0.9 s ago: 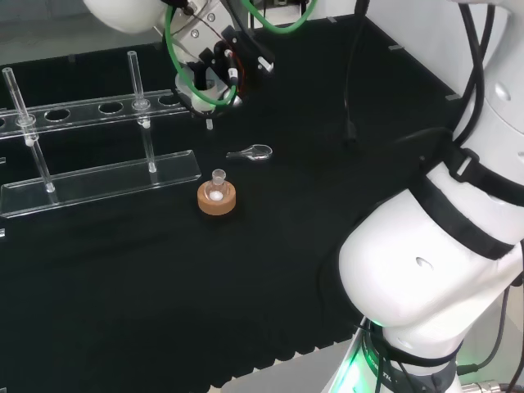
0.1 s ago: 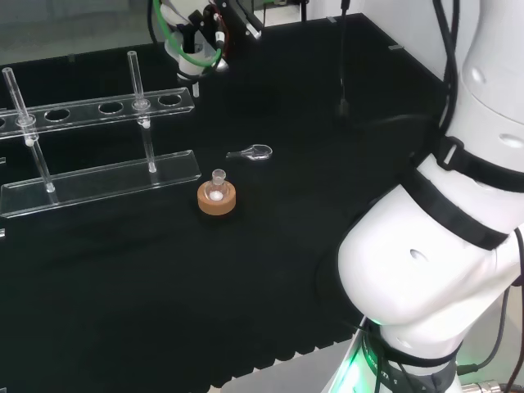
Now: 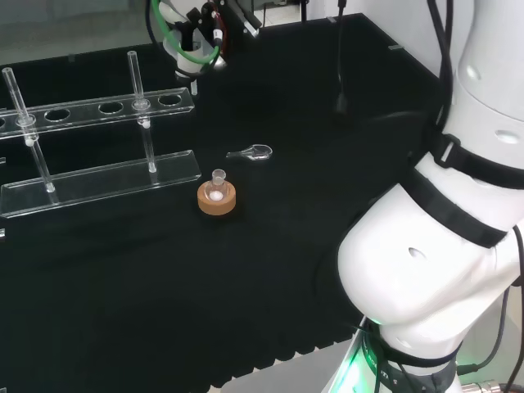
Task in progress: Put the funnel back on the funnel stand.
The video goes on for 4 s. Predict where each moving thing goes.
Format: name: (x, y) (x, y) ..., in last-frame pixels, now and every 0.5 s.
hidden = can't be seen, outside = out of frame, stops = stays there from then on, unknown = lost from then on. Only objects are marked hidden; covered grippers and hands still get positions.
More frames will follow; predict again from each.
translucent plastic funnel: (187, 58) (183, 50) (171, 56) (167, 65) (168, 73) (172, 85) (172, 95) stops
robot's hand: (167, 50) (161, 41) (147, 51) (141, 59) (144, 71) (150, 82) (149, 78) (145, 66) (149, 44)

